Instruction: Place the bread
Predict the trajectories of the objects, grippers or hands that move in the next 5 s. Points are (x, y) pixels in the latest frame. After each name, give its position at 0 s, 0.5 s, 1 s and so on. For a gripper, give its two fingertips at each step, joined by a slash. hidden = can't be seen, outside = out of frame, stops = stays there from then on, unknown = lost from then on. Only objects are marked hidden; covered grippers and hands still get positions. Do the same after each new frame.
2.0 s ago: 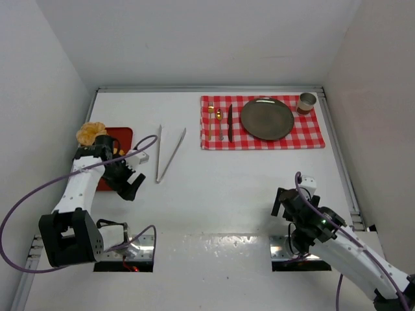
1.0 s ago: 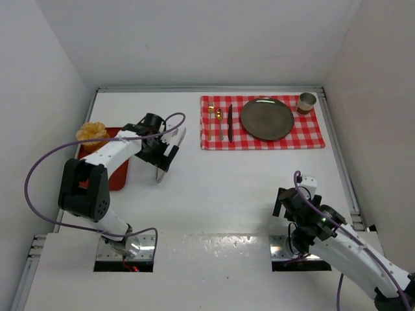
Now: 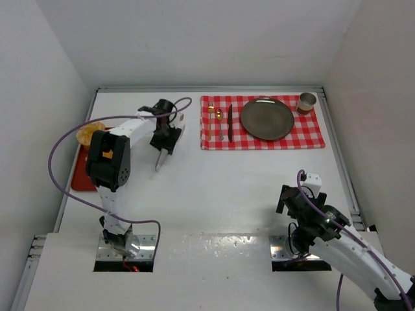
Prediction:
metal tongs: (169, 143) (109, 139) (75, 143) (71, 149) (72, 145) (155, 73) (233, 113) (238, 114) (235, 106) (188, 79) (99, 154)
round golden bread: (93, 136) (93, 136) (93, 136) (93, 136) (91, 135) (181, 66) (257, 116) (262, 114) stops
robot's left gripper: (160, 149)/(170, 152) (100, 122)/(113, 123) (59, 147)/(74, 143) (68, 151)/(81, 147) (73, 146)/(77, 145) (151, 77)/(154, 78) (233, 116)/(236, 118) (236, 115)/(239, 117) (228, 105)/(237, 109) (171, 83)/(181, 87) (90, 155)/(100, 160)
robot's right gripper: (282, 202)/(306, 207) (283, 203)/(307, 207) (279, 202)/(303, 204) (277, 201)/(301, 202) (277, 200)/(301, 202) (274, 200)/(298, 201) (277, 205)/(301, 206) (279, 208)/(303, 208) (279, 208)/(303, 208) (277, 208)/(301, 207) (266, 206)/(289, 202)

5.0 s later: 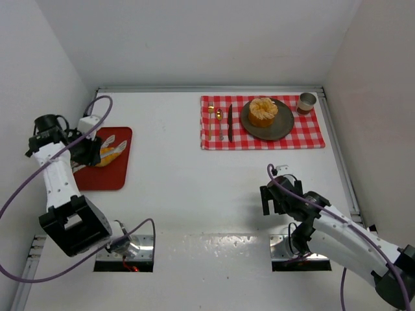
metal tongs: (99, 154) (86, 164) (83, 163) (81, 158) (79, 152) (141, 121) (234, 125) (259, 124) (259, 132) (258, 132) (232, 117)
striped croissant: (103, 156) (103, 156) (103, 156) (102, 154) (101, 146) (170, 116) (259, 122) (280, 119) (278, 127) stops
robot's left gripper: (90, 155)/(100, 160) (68, 169)/(78, 175) (62, 160)/(74, 169) (71, 157)/(81, 164) (75, 159)/(76, 159) (135, 122)/(136, 124) (237, 127)/(238, 129) (256, 128)/(258, 130) (254, 135)/(257, 138) (252, 129)/(260, 137) (219, 102)/(229, 109)
robot's right gripper: (266, 206)/(289, 202) (262, 203)/(285, 200) (261, 202)/(284, 198) (261, 202)/(284, 198) (262, 201)/(286, 198) (277, 196)/(301, 200) (286, 199)/(309, 208) (287, 200)/(311, 209) stops

